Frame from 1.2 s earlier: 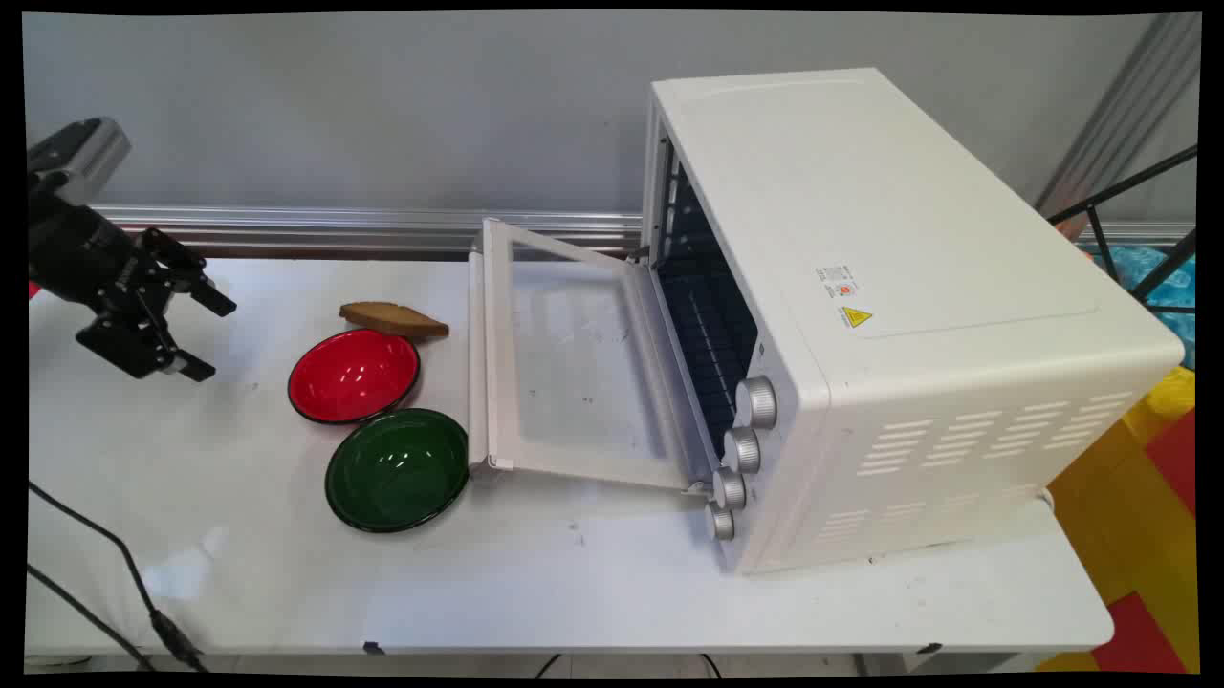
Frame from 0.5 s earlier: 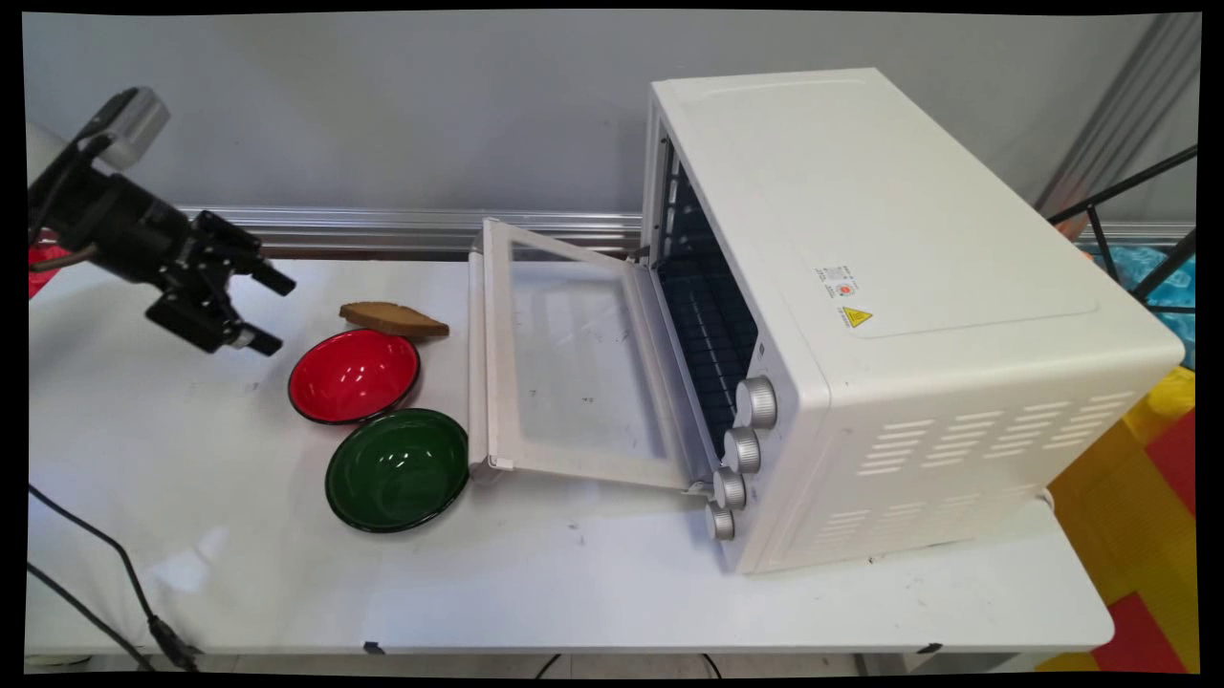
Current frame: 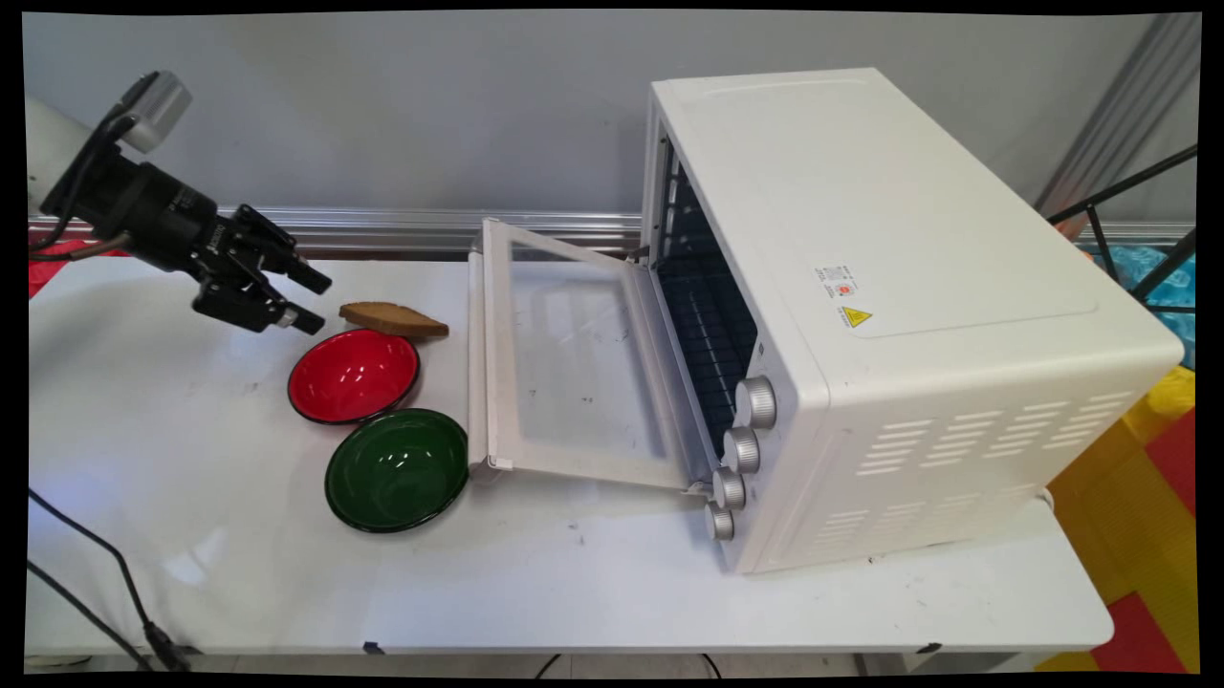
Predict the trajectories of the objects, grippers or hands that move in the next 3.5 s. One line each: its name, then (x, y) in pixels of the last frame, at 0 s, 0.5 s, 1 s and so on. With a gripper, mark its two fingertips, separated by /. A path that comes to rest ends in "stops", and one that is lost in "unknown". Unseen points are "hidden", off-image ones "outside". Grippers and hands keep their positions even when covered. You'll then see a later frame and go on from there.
white oven door with glass window: (572, 357) (572, 357) (572, 357) (572, 357) (573, 353) (584, 339) (605, 321) (622, 308)
black robot gripper: (319, 327)/(327, 287) (356, 317)/(355, 305) (415, 333)/(415, 325) (460, 349)/(460, 341) (489, 352)/(489, 345) (510, 330)/(510, 322) (536, 293)/(536, 285) (557, 266)/(557, 258)

